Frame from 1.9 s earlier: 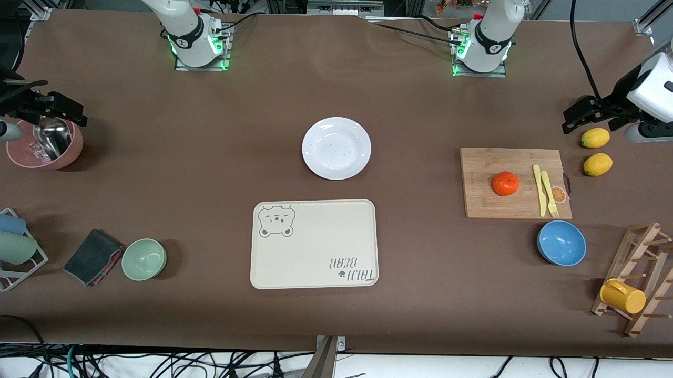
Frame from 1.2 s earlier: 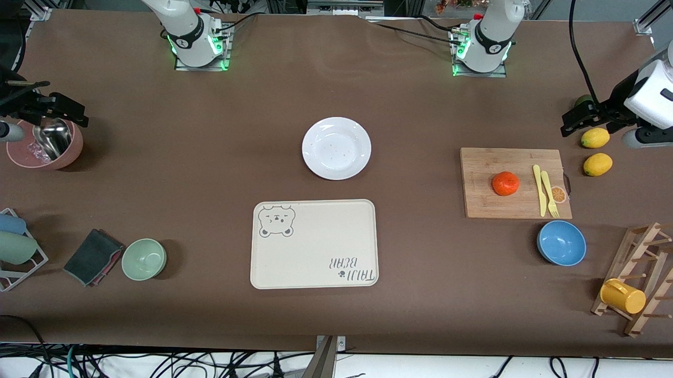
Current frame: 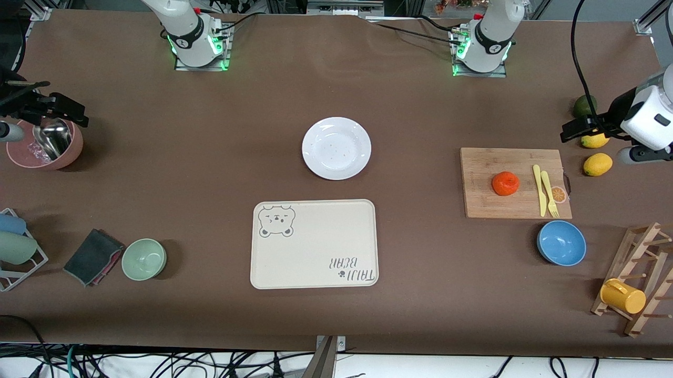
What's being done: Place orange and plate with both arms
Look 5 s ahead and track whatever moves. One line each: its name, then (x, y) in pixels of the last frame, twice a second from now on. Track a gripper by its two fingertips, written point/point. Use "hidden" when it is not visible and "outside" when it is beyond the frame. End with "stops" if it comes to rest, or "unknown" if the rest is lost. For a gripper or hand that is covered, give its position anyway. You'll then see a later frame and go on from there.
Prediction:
robot's left gripper: (563, 138)/(603, 134) (561, 139)/(600, 135) (556, 141)/(595, 137) (555, 142)/(593, 138) (554, 142)/(593, 138) (554, 142)/(593, 138) (549, 153)/(585, 149) (526, 170)/(558, 166) (506, 178)/(534, 173) (494, 182)/(521, 177) (493, 185)/(518, 180)

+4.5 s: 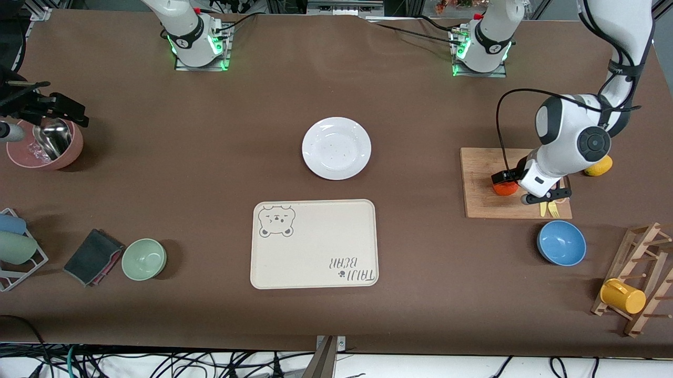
orange: (506, 184) (505, 184) (485, 178) (431, 163) (377, 147) hidden hidden hidden (336, 141) stops
robot's left gripper: (495, 182)/(522, 177) (493, 185)/(518, 180) (495, 185)/(515, 181) (447, 168)/(469, 166) (362, 138)/(384, 136) (333, 142)/(354, 140) (328, 143)/(348, 140) (327, 143)/(350, 139) (338, 156)/(365, 150) (410, 173)/(441, 162) (471, 154)/(505, 140)
robot's right gripper: (42, 121)/(85, 123) (42, 121)/(85, 123) (42, 121)/(85, 123) (42, 121)/(85, 123) (42, 121)/(85, 123) (42, 121)/(85, 123) (42, 121)/(85, 123) (43, 121)/(85, 123) (44, 121)/(86, 123) (100, 119)/(140, 115) (165, 137)/(195, 129)

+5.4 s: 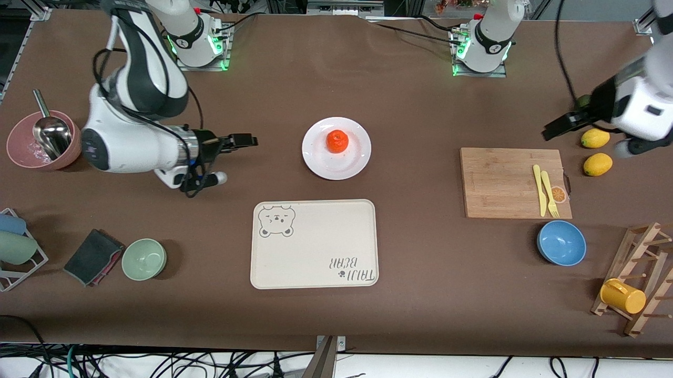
orange: (336, 141) (336, 141) (336, 141) (336, 141) (337, 141) (337, 141) (339, 141) (339, 141) (339, 146) (336, 172) (331, 206)
white plate: (336, 148) (336, 148) (336, 148) (336, 148) (337, 148) (337, 148) (339, 148) (339, 148) (339, 153) (335, 180) (329, 214)
robot's right gripper: (231, 148)/(256, 142) (274, 145)/(294, 137) (288, 153)/(302, 142) (302, 158)/(312, 147) (310, 157)/(319, 147) (311, 156)/(319, 148) (313, 155)/(318, 150) (315, 153)/(315, 153) (315, 156)/(315, 156) (309, 178)/(310, 177) (299, 214)/(300, 214)

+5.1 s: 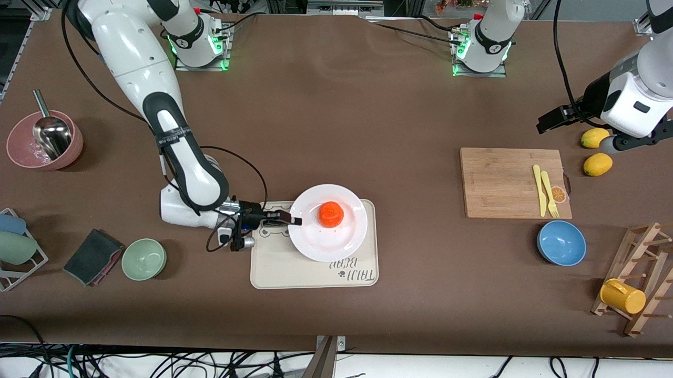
orange: (330, 214) (332, 227) stops
white plate: (328, 223) (329, 236) stops
robot's right gripper: (301, 221)/(302, 221) (303, 234)/(304, 234) (305, 236)/(305, 236) (299, 236)/(306, 234) (285, 237)/(301, 231) (255, 229)/(278, 221) (179, 219)/(210, 209) (92, 175)/(131, 167) (71, 129)/(113, 124) (56, 119)/(99, 116) (51, 118)/(93, 116)

